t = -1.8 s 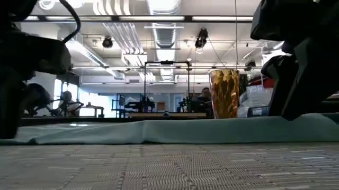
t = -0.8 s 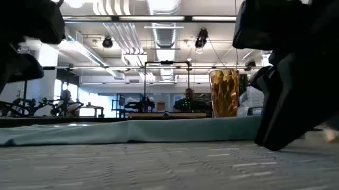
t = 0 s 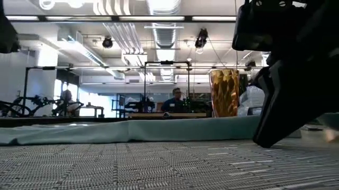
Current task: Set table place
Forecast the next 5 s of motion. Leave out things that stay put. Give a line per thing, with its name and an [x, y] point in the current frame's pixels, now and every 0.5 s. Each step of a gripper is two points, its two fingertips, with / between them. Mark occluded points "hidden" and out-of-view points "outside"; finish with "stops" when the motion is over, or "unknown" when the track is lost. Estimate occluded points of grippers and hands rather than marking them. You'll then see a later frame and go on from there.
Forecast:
light teal cloth napkin: [154, 131] [154, 131] [154, 131] [151, 132] [147, 134] [143, 136] [142, 137] [142, 138] [160, 143] [172, 146] [172, 146]
grey woven placemat: [162, 161] [162, 161] [162, 161] [162, 161] [162, 161] [162, 161] [162, 161] [162, 161] [166, 162] [169, 163] [169, 163]
left gripper: outside outside [0, 130]/[0, 127] [0, 135]/[0, 132] outside outside outside outside [52, 89]/[56, 86] [84, 87]/[88, 84] [87, 87]/[92, 83]
right gripper: [265, 148]/[256, 142] [265, 147]/[256, 142] [263, 147]/[255, 142] [262, 147]/[254, 142] [262, 147]/[254, 142] [267, 140]/[258, 137] [292, 107]/[276, 111] [317, 117]/[297, 118] [334, 139]/[326, 136] [290, 112]/[288, 110] [259, 102]/[255, 100]

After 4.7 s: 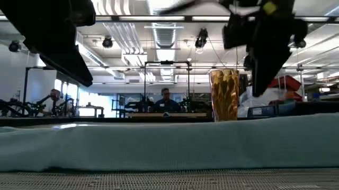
light teal cloth napkin: [172, 146] [172, 146] [172, 146] [167, 141] [168, 138] [167, 136] [162, 137] [162, 138] [162, 138] [149, 136] [144, 136]
left gripper: [87, 87]/[92, 83] [87, 87]/[92, 83] [86, 87]/[91, 83] [86, 87]/[91, 83] [86, 87]/[91, 83] [86, 86]/[91, 82] [81, 87]/[84, 84] [106, 101]/[110, 99] [140, 119]/[144, 117] [135, 125]/[140, 123] [130, 128]/[135, 126]
right gripper: [258, 97]/[254, 95] [259, 105]/[255, 104] [261, 113]/[256, 112] [253, 116]/[249, 114] [243, 111]/[240, 109] [245, 110]/[243, 108] [257, 109]/[254, 108] [251, 116]/[248, 114] [242, 123]/[238, 121] [255, 132]/[248, 130] [268, 135]/[257, 132]

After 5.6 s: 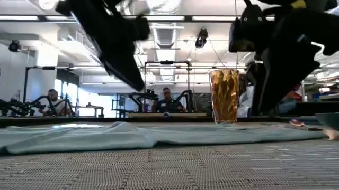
light teal cloth napkin: [147, 136] [147, 136] [157, 137] [164, 137] [164, 137] [164, 137] [164, 137] [164, 137] [164, 137] [164, 135] [163, 127]
left gripper: [139, 91]/[144, 87] [7, 116]/[17, 116] [3, 130]/[15, 129] [3, 126]/[16, 126] [15, 102]/[32, 106] [15, 133]/[39, 129] [15, 136]/[36, 131] [15, 137]/[35, 131] [16, 137]/[34, 131] [20, 136]/[31, 132] [26, 122]/[32, 119]
right gripper: [262, 113]/[254, 115] [275, 122]/[263, 120] [300, 128]/[281, 130] [302, 120]/[279, 119] [267, 113]/[248, 95] [257, 116]/[244, 123] [259, 131]/[243, 129] [257, 134]/[242, 129] [257, 134]/[243, 129] [252, 134]/[245, 130] [251, 123]/[247, 120]

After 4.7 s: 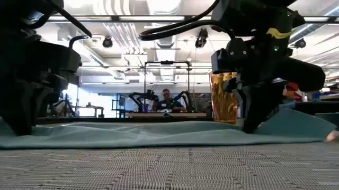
light teal cloth napkin: [164, 134] [162, 123] [151, 108] [143, 86] [160, 89] [168, 115] [172, 131] [175, 132] stops
left gripper: [23, 136]/[29, 132] [29, 112]/[34, 110] [31, 88]/[37, 85] [37, 57]/[42, 54] [8, 50]/[11, 48] [3, 83]/[8, 81] [14, 93]/[29, 95] [11, 85]/[33, 93] [1, 125]/[10, 125] [0, 134]/[1, 131] [0, 133]/[0, 131]
right gripper: [249, 134]/[245, 130] [253, 116]/[249, 112] [249, 88]/[246, 84] [245, 61]/[242, 58] [271, 56]/[265, 53] [280, 91]/[272, 88] [267, 102]/[259, 103] [277, 91]/[260, 98] [292, 102]/[273, 109] [294, 102]/[279, 107] [302, 118]/[283, 120]

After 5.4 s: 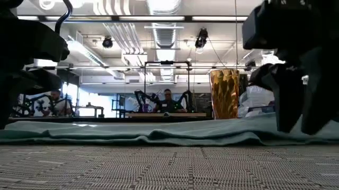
light teal cloth napkin: [175, 132] [175, 132] [175, 132] [169, 125] [169, 129] [172, 132] [172, 132] [170, 132] [167, 132] [167, 132] [165, 131]
left gripper: [0, 133]/[0, 131] [0, 133]/[1, 131] [0, 131]/[2, 129] [0, 106]/[0, 103] [0, 115]/[0, 112] [0, 84]/[6, 86] [31, 123]/[43, 123] [39, 114]/[48, 113] [48, 104]/[54, 102] [64, 110]/[72, 110] [75, 118]/[84, 117]
right gripper: [309, 134]/[284, 132] [304, 140]/[290, 134] [306, 135]/[300, 132] [323, 123]/[317, 120] [327, 124]/[321, 121] [338, 90]/[314, 98] [290, 122]/[271, 122] [297, 120]/[280, 118] [305, 117]/[289, 115] [299, 128]/[302, 126] [267, 119]/[306, 118]

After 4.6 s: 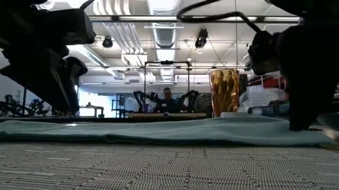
light teal cloth napkin: [167, 132] [164, 130] [163, 130] [162, 130] [166, 131] [168, 131] [168, 131] [166, 131] [159, 131] [156, 129] [157, 123]
left gripper: [68, 112]/[76, 112] [77, 120]/[86, 119] [79, 119]/[87, 118] [80, 118]/[88, 117] [81, 118]/[88, 117] [81, 118]/[89, 117] [81, 117]/[90, 116] [83, 115]/[92, 115] [95, 116]/[102, 115] [121, 122]/[127, 120] [135, 134]/[145, 130]
right gripper: [297, 131]/[305, 129] [260, 116]/[306, 116] [253, 112]/[304, 114] [247, 107]/[302, 112] [272, 114]/[308, 114] [309, 122]/[311, 121] [319, 127]/[314, 126] [291, 130]/[311, 127] [275, 133]/[296, 129] [273, 128]/[282, 125] [260, 89]/[269, 87]

